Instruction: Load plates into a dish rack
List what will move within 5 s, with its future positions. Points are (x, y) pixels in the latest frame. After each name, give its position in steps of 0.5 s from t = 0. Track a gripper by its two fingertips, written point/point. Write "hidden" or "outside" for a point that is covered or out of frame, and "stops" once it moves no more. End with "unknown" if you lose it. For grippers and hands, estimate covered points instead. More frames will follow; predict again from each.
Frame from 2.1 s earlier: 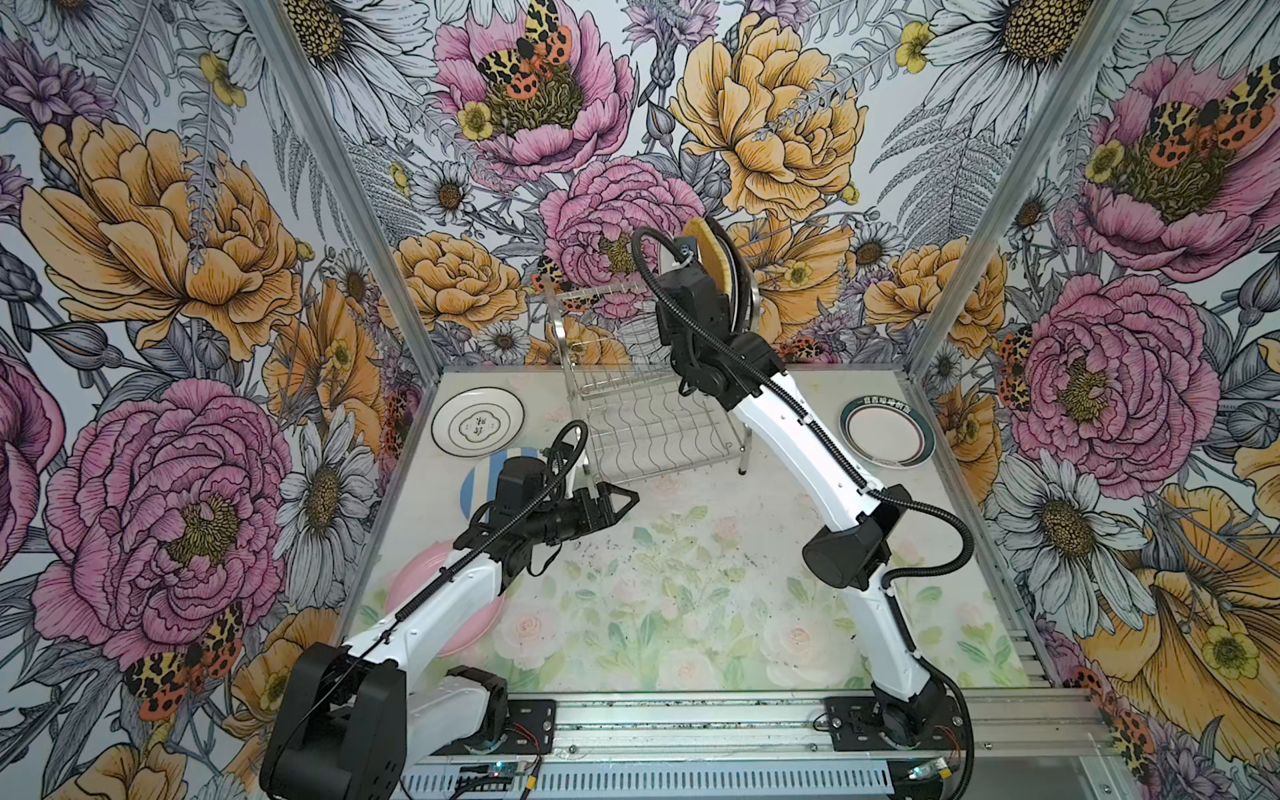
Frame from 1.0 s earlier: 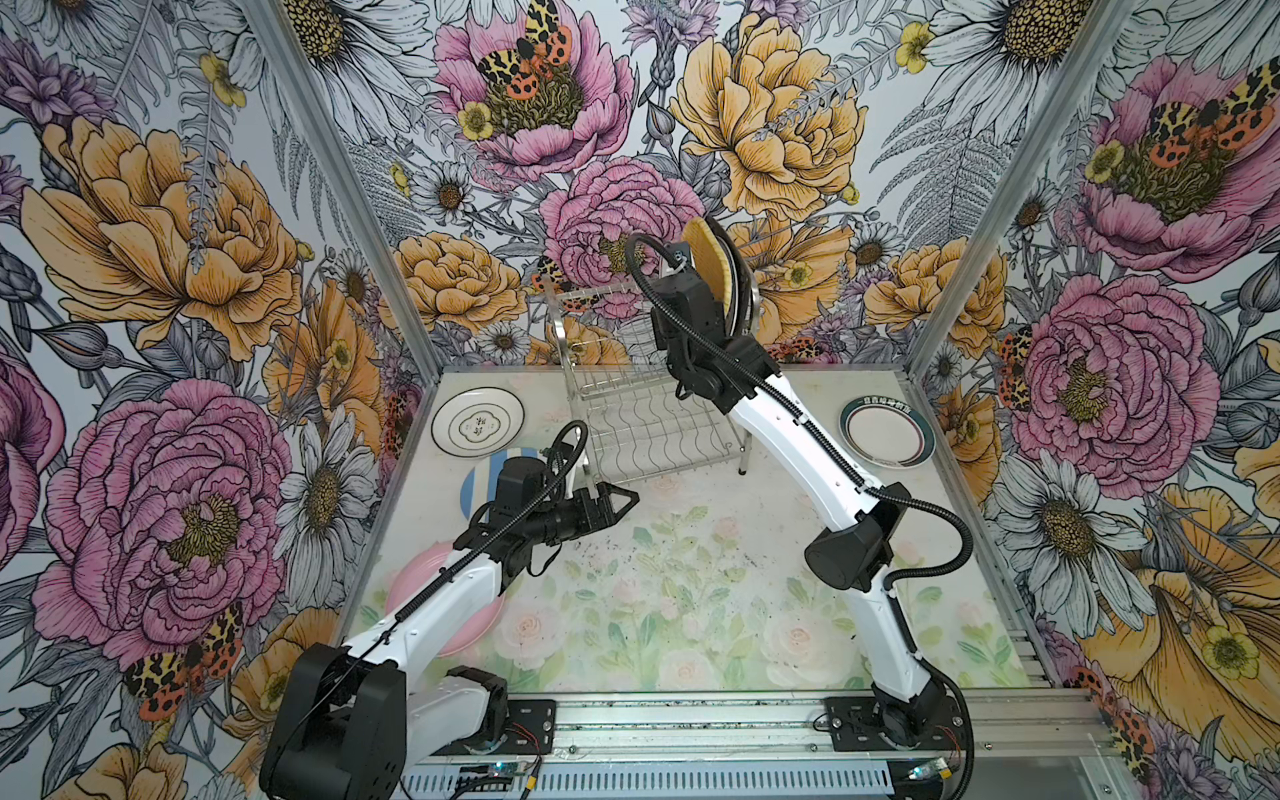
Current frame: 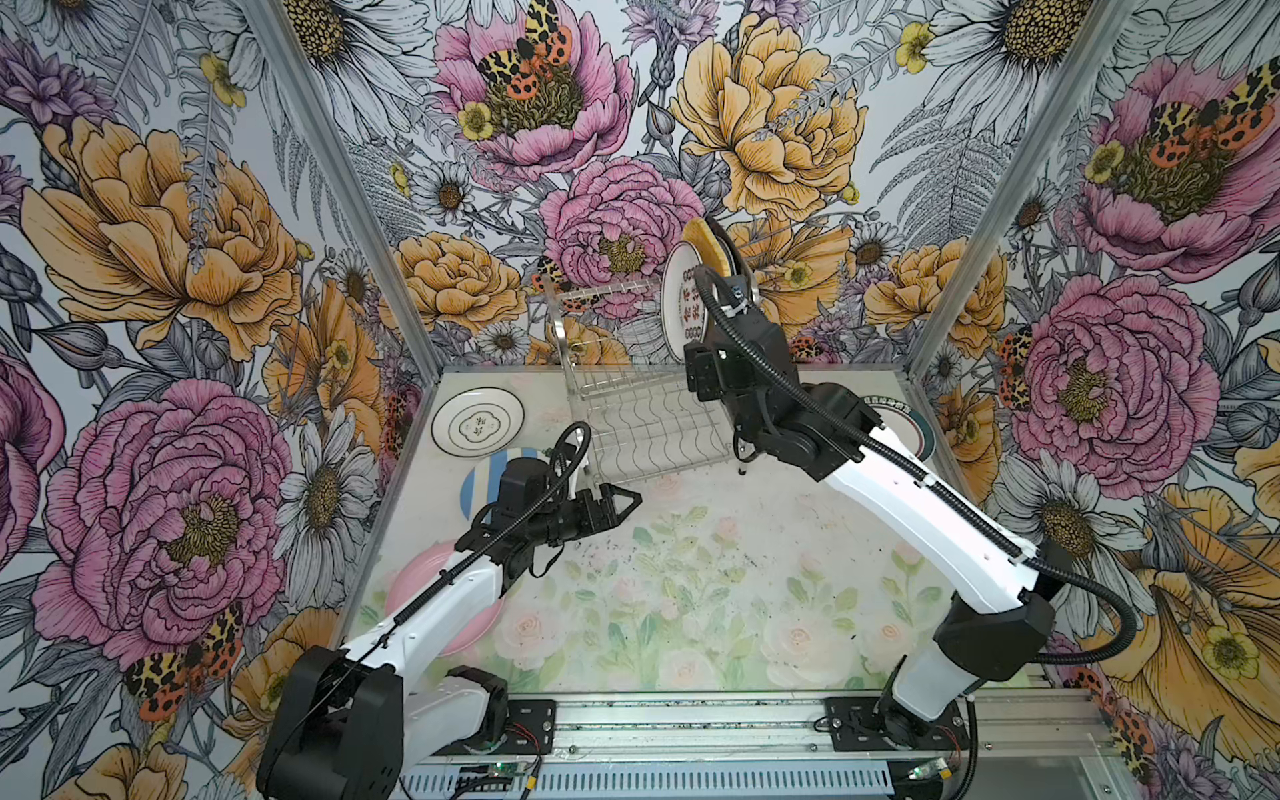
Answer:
green-rimmed white plate: (886, 430) (886, 430) (886, 430) (886, 430) (886, 430) (886, 430) (886, 430) (880, 430) (871, 430) (849, 424) (796, 443)
left gripper: (644, 496)/(636, 504) (647, 499)/(639, 507) (651, 503)/(641, 511) (653, 504)/(643, 512) (653, 504)/(643, 512) (650, 502)/(642, 510) (650, 502)/(642, 510) (650, 502)/(642, 510) (653, 502)/(644, 510) (662, 500)/(652, 509) (672, 496)/(662, 506)
right gripper: (690, 356)/(710, 354) (760, 396)/(778, 399) (830, 436)/(845, 444) (871, 452)/(885, 463) (887, 454)/(898, 468) (896, 456)/(902, 470) (896, 456)/(902, 468) (892, 460)/(898, 468) (885, 460)/(891, 468) (869, 456)/(875, 466) (826, 469)/(832, 479)

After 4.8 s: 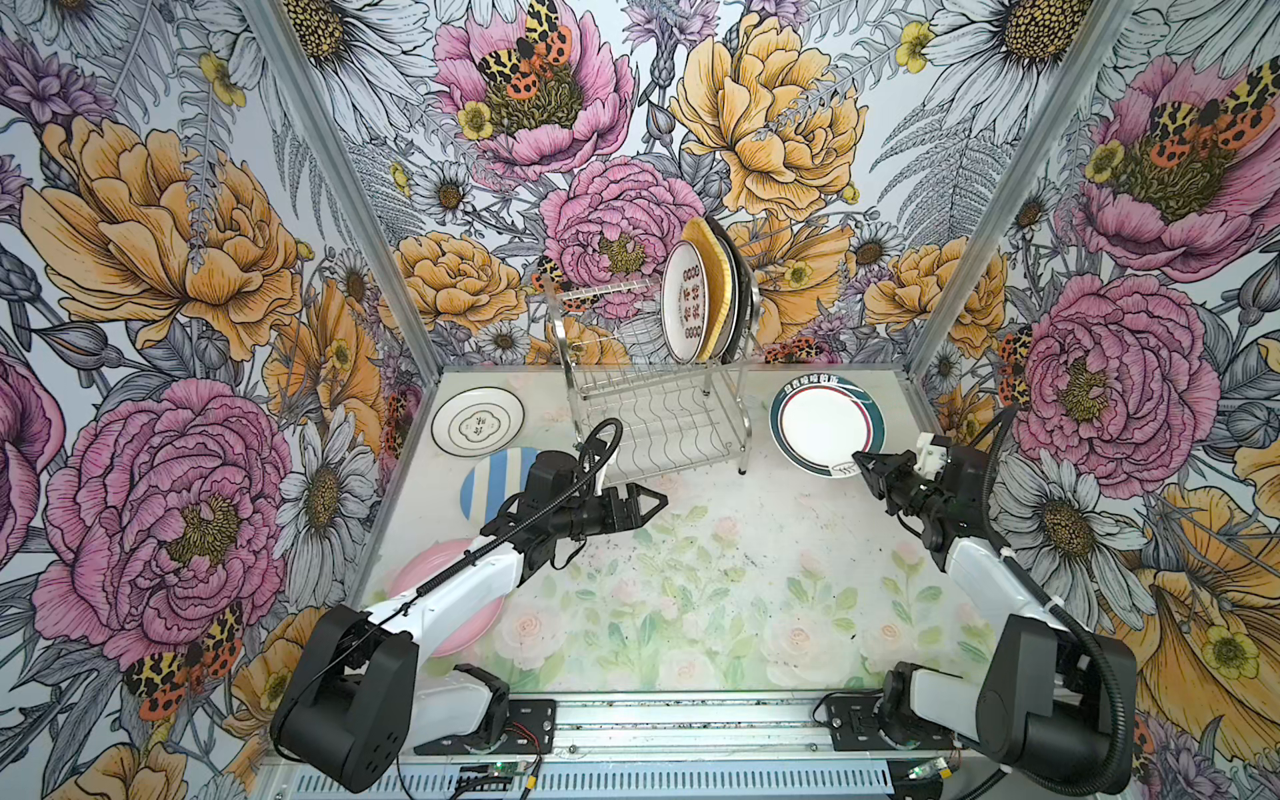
green-rimmed white plate: (826, 424) (751, 470) (704, 498) (698, 498) (693, 498) (693, 493) (701, 477) (702, 430) (684, 361) (666, 292) (672, 295)
left gripper: (668, 498)/(658, 508) (677, 492)/(667, 503) (680, 487)/(670, 499) (674, 486)/(667, 498) (669, 484)/(663, 496) (661, 479)/(655, 492) (646, 480)/(639, 492) (636, 485)/(628, 495) stops
right gripper: (852, 456)/(858, 466) (787, 489)/(793, 497) (742, 504)/(748, 512) (728, 495)/(735, 503) (713, 486)/(721, 494) (711, 479)/(719, 489) (720, 464)/(727, 473) (718, 424)/(725, 430) (693, 367)/(702, 370) (668, 310)/(678, 310) (669, 310)/(679, 310)

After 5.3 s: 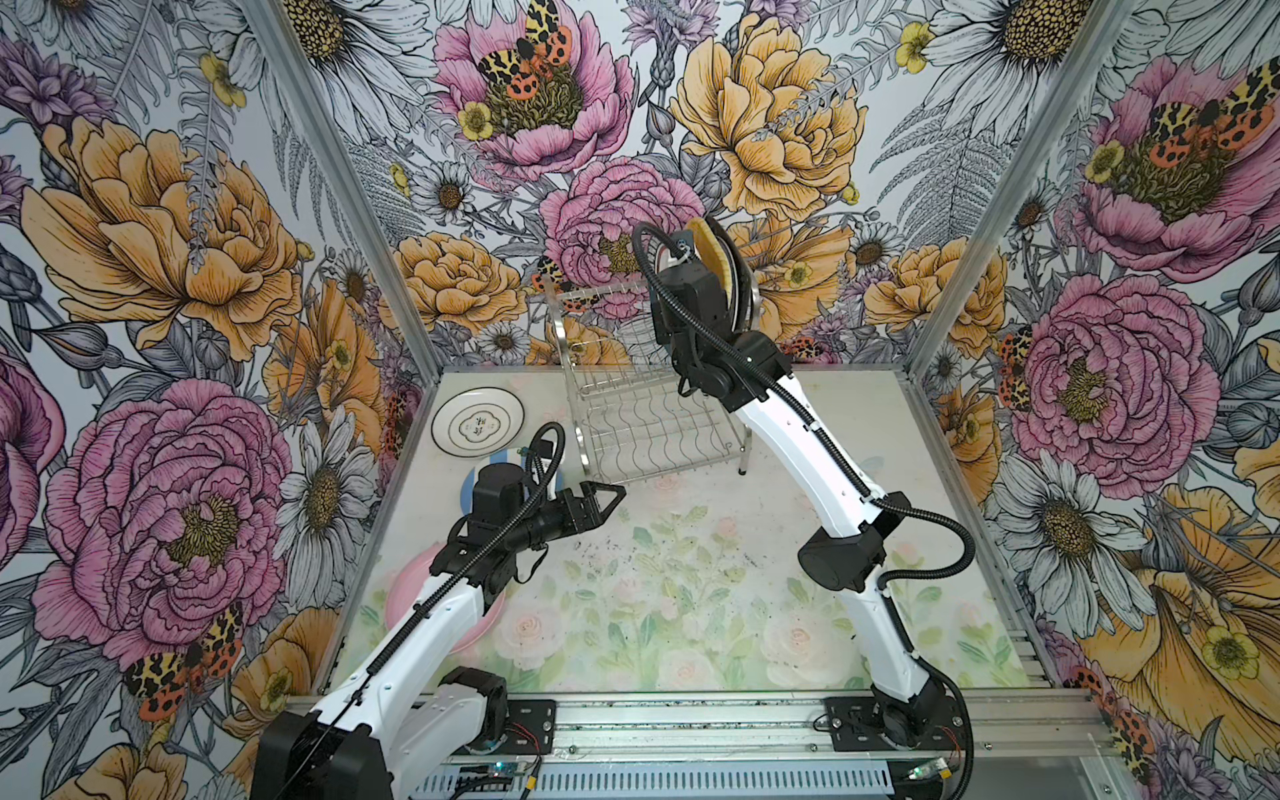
left gripper: (626, 488)/(618, 498) (626, 488)/(618, 498) (626, 488)/(618, 498) (623, 489)/(615, 499) (607, 491)/(598, 502) (554, 501)/(540, 519) (500, 511)/(482, 536) (457, 513)/(433, 542) (432, 517)/(409, 550) (429, 522)/(407, 561) (442, 529)/(416, 573)
right gripper: (670, 310)/(680, 310) (666, 318)/(676, 318) (662, 320)/(678, 320) (658, 320)/(678, 320) (663, 338)/(684, 337) (701, 394)/(714, 405) (740, 451)/(744, 474) (753, 469)/(756, 494) stops

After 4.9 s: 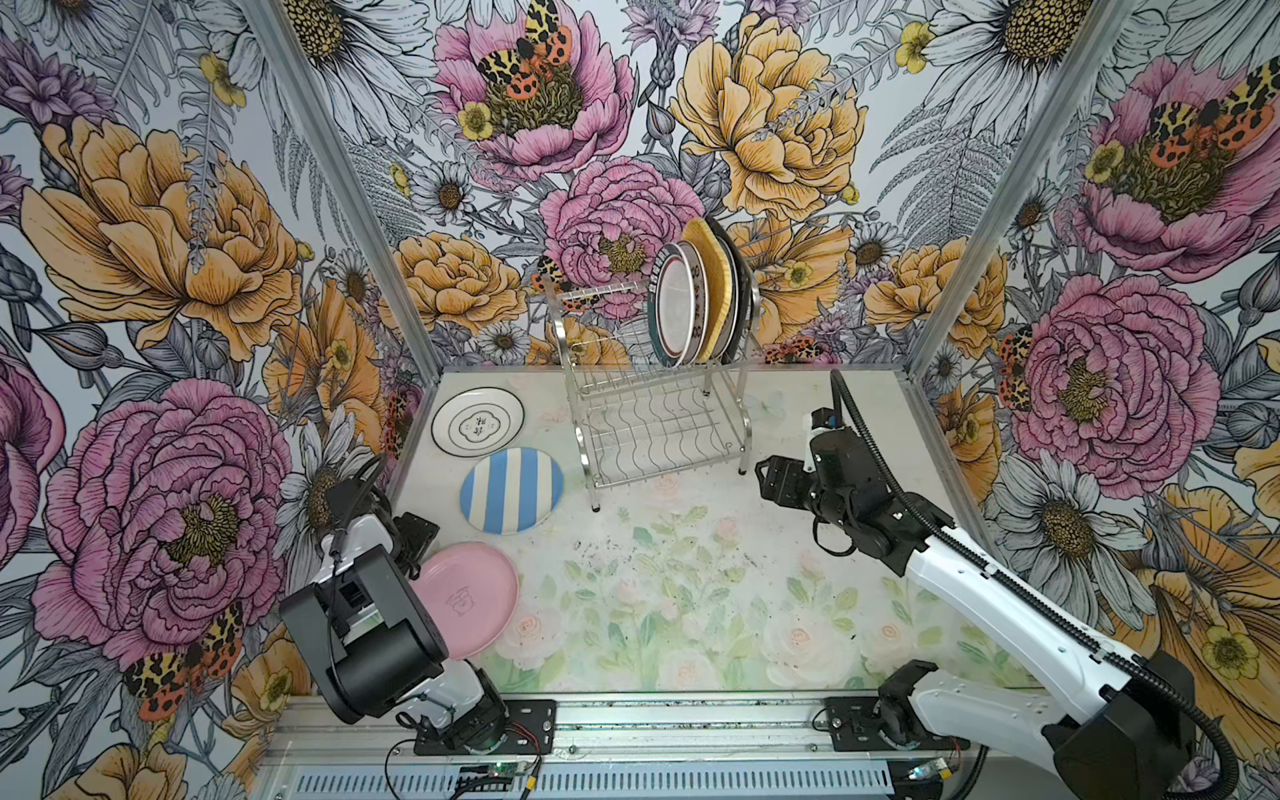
pink plate: (456, 600) (488, 608) (488, 608) (526, 611) (564, 618) (564, 618) (592, 612) (624, 603) (626, 602) (626, 598) (626, 584)
left gripper: (438, 528)/(414, 570) (466, 536)/(432, 590) (454, 544)/(424, 598) (499, 542)/(460, 609) (538, 548)/(494, 616) (536, 567)/(487, 638) (565, 569)/(515, 640) (598, 561)/(544, 622) (585, 581)/(562, 610) (582, 590)/(572, 606) (588, 590)/(578, 604)

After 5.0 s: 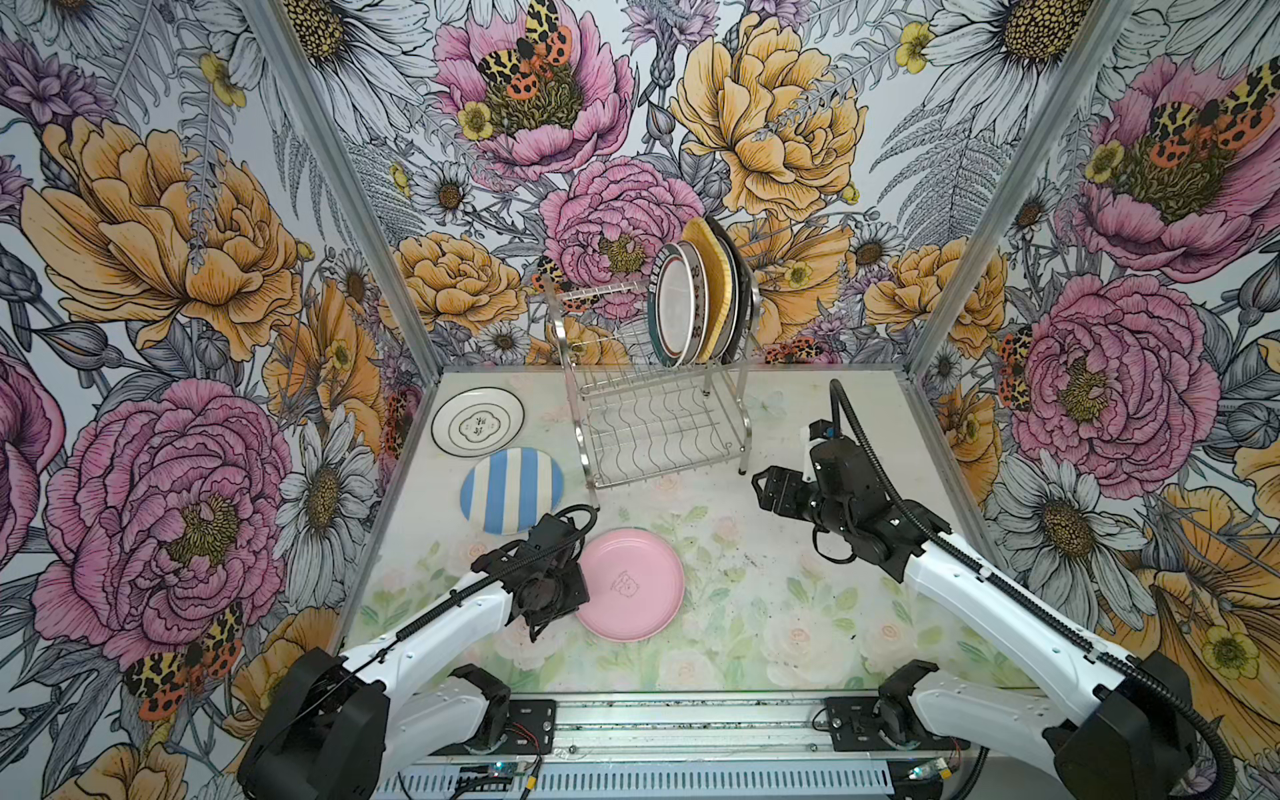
pink plate: (626, 584) (630, 578) (641, 550) (648, 526) (649, 523) (647, 486) (639, 407) (631, 328) (634, 297) (645, 299) (650, 303)
left gripper: (588, 590)/(578, 604) (588, 586)/(578, 600) (594, 560)/(590, 572) (596, 530)/(594, 542) (599, 524)/(595, 538) (601, 511)/(593, 529) (595, 502)/(585, 523) (589, 493)/(577, 517) stops
right gripper: (752, 478)/(760, 502) (744, 482)/(754, 504) (695, 496)/(707, 509) (658, 518)/(666, 524) (665, 513)/(672, 520) (665, 483)/(671, 490) (652, 422)/(660, 426) (639, 361)/(649, 362) (635, 333)/(645, 333) stops

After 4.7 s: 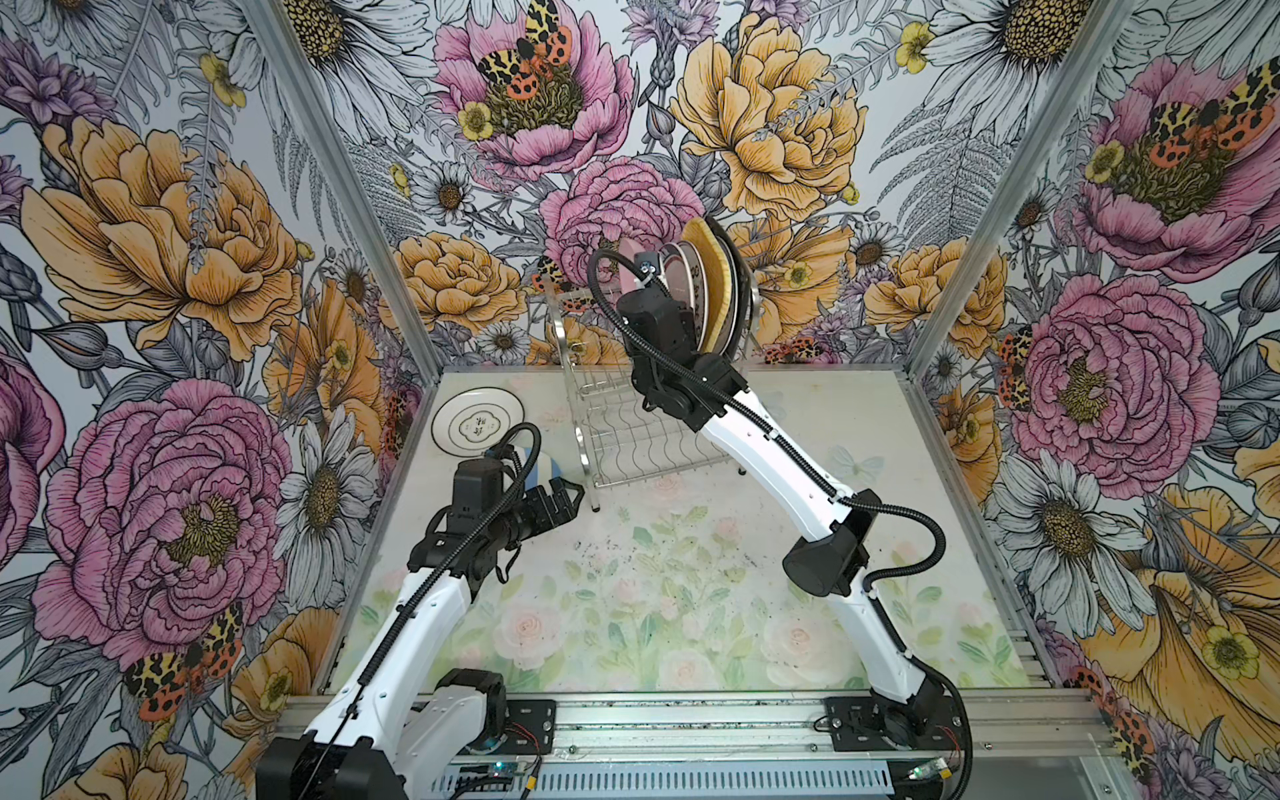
left gripper: (586, 490)/(574, 514) (584, 490)/(574, 514) (584, 490)/(574, 514) (584, 490)/(574, 514) (584, 489)/(573, 514) (580, 487)/(569, 512) (568, 483)/(560, 507) (545, 463)/(544, 486) (526, 429)/(532, 453) (531, 410)/(539, 436) (546, 408)/(552, 434)
right gripper: (638, 326)/(648, 326) (638, 328)/(648, 328) (638, 328)/(648, 328) (638, 328)/(648, 328) (632, 330)/(651, 330) (629, 333)/(652, 333) (638, 350)/(660, 349) (675, 406)/(687, 421) (716, 463)/(718, 497) (735, 476)/(737, 511) (742, 476)/(745, 512)

